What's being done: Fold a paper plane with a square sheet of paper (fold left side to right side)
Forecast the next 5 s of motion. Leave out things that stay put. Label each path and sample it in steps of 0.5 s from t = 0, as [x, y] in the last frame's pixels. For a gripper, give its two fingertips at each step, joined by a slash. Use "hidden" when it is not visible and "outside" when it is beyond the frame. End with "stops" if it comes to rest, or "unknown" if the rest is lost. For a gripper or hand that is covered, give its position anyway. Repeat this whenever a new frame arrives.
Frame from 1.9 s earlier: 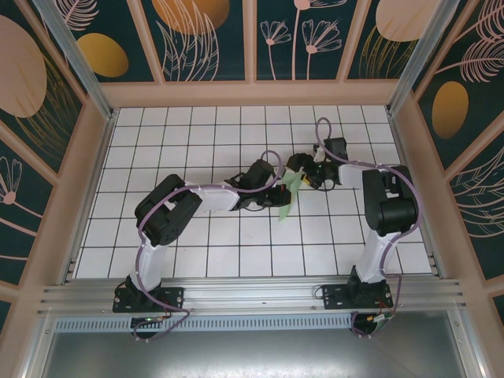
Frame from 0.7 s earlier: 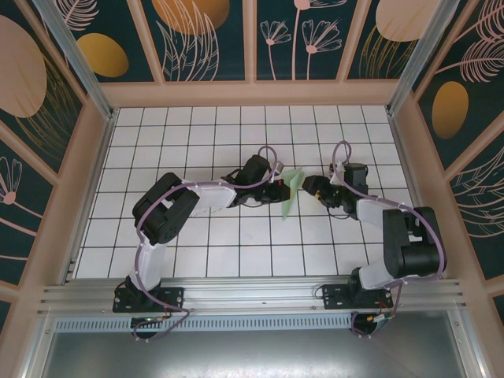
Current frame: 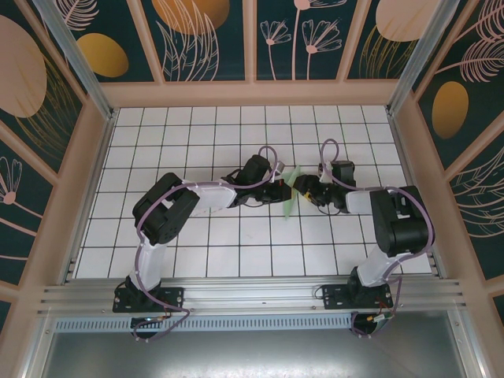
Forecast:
robot's left gripper: [292, 195]/[292, 195] [280, 193]/[285, 192] [281, 186]/[289, 184] [279, 187]/[288, 185] [274, 182]/[279, 181] [277, 190]/[279, 189] [278, 191]/[280, 190] [279, 191]/[281, 190] [280, 191]/[282, 190] [279, 190]/[283, 190] [275, 185]/[283, 184]
robot's right gripper: [293, 184]/[301, 192] [293, 185]/[301, 192] [293, 185]/[301, 192] [293, 184]/[301, 192] [294, 185]/[301, 192] [294, 186]/[300, 191] [292, 180]/[299, 186] [290, 175]/[298, 182] stops

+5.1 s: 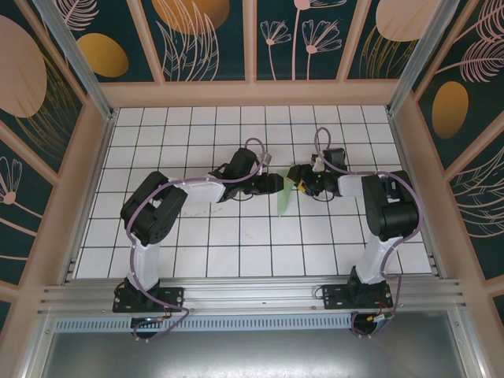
robot's left gripper: [275, 187]/[284, 185] [280, 191]/[288, 188] [287, 190]/[287, 190] [286, 190]/[286, 190] [286, 190]/[286, 190] [286, 190]/[286, 190] [283, 189]/[283, 189] [280, 188]/[281, 188] stops
robot's right gripper: [287, 177]/[295, 184] [287, 177]/[295, 184] [287, 177]/[295, 184] [294, 162]/[303, 173] [286, 163]/[295, 174] [282, 163]/[294, 173] stops

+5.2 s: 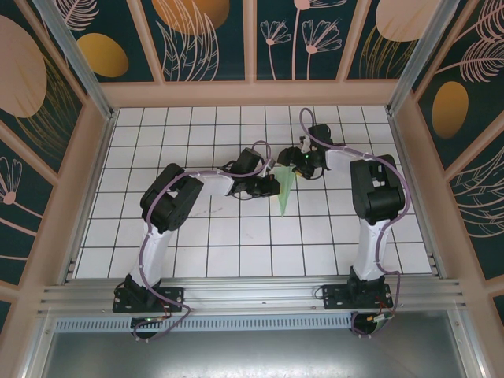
robot's left gripper: [280, 192]/[280, 192] [280, 191]/[280, 191] [280, 191]/[280, 191] [278, 190]/[278, 190] [282, 186]/[282, 186] [282, 190]/[282, 190] [282, 190]/[282, 190] [282, 190]/[282, 190] [281, 190]/[282, 190] [273, 179]/[277, 178] [289, 200]/[292, 199]
robot's right gripper: [279, 162]/[293, 170] [291, 160]/[299, 166] [297, 174]/[297, 174] [295, 172]/[295, 172] [294, 172]/[294, 172] [294, 171]/[295, 172] [292, 162]/[292, 162] [287, 175]/[287, 175] stops

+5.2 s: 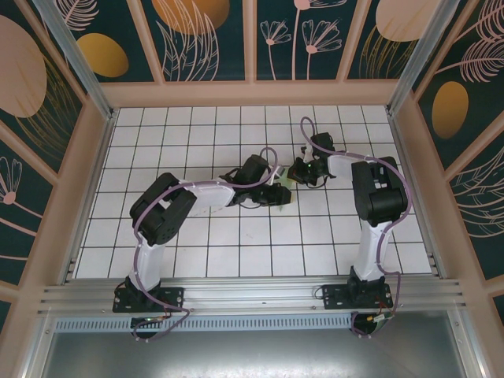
green folded paper: [284, 183] [284, 183] [285, 184] [285, 184] [285, 184] [284, 183] [285, 183] [289, 177] stops
robot's left gripper: [288, 201]/[292, 200] [284, 206]/[288, 206] [284, 208]/[286, 207] [284, 208]/[285, 207] [284, 208]/[285, 207] [284, 208]/[285, 207] [284, 208]/[285, 207] [284, 208]/[285, 208] [283, 208]/[284, 208] [291, 181]/[292, 181] [292, 191]/[293, 190]
robot's right gripper: [289, 178]/[289, 178] [289, 178]/[289, 178] [288, 176]/[289, 176] [288, 172]/[289, 172] [283, 185]/[283, 185] [285, 182]/[285, 182] [288, 178]/[288, 178] [292, 172]/[292, 172] [299, 166]/[299, 166] [296, 169]/[296, 169] [295, 169]/[295, 169]

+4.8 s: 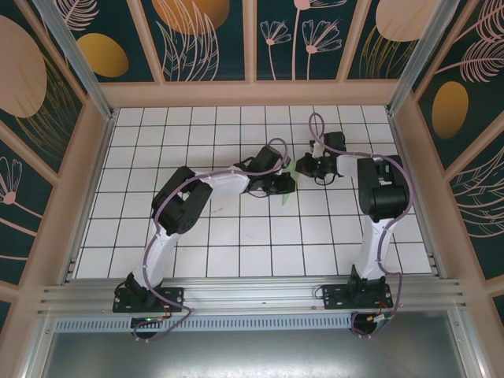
green folded paper: [291, 176] [290, 177] [289, 177] [289, 177] [291, 177] [291, 176] [289, 177] [288, 177] [286, 180] [272, 191] [272, 193]
robot's left gripper: [292, 189]/[294, 188] [291, 192]/[292, 191] [291, 191]/[292, 191] [291, 192]/[291, 192] [291, 192]/[291, 192] [291, 192]/[292, 192] [282, 178]/[289, 176] [231, 170]/[243, 167] [219, 167]/[233, 164] [209, 164]/[225, 160] [207, 166]/[225, 162]
robot's right gripper: [295, 169]/[295, 169] [295, 169]/[295, 169] [294, 165]/[294, 165] [296, 168]/[297, 168] [301, 165]/[301, 165] [307, 158]/[307, 158] [319, 142]/[325, 146] [288, 170]/[303, 176] [291, 181]/[292, 182] [285, 195]/[285, 195] [294, 190]/[305, 194]

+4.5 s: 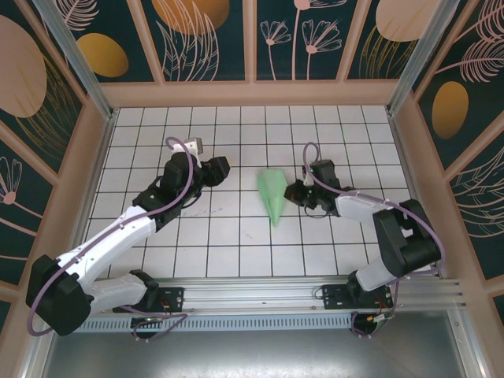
green folded paper: [272, 191] [272, 193] [272, 196] [271, 196] [270, 196] [265, 198] stops
robot's left gripper: [209, 164]/[225, 160] [207, 166]/[225, 162] [196, 173]/[219, 168] [193, 174]/[217, 169] [194, 174]/[217, 169] [193, 175]/[217, 169] [194, 175]/[217, 170] [194, 175]/[218, 170] [194, 175]/[218, 170] [194, 176]/[218, 171] [189, 174]/[213, 169]
robot's right gripper: [285, 193]/[285, 194] [294, 190]/[305, 195] [278, 208]/[291, 209] [274, 207]/[286, 208] [272, 204]/[283, 205] [268, 208]/[279, 208] [265, 208]/[277, 207] [261, 204]/[272, 203] [262, 206]/[272, 205] [262, 212]/[273, 211] [264, 190]/[265, 190]

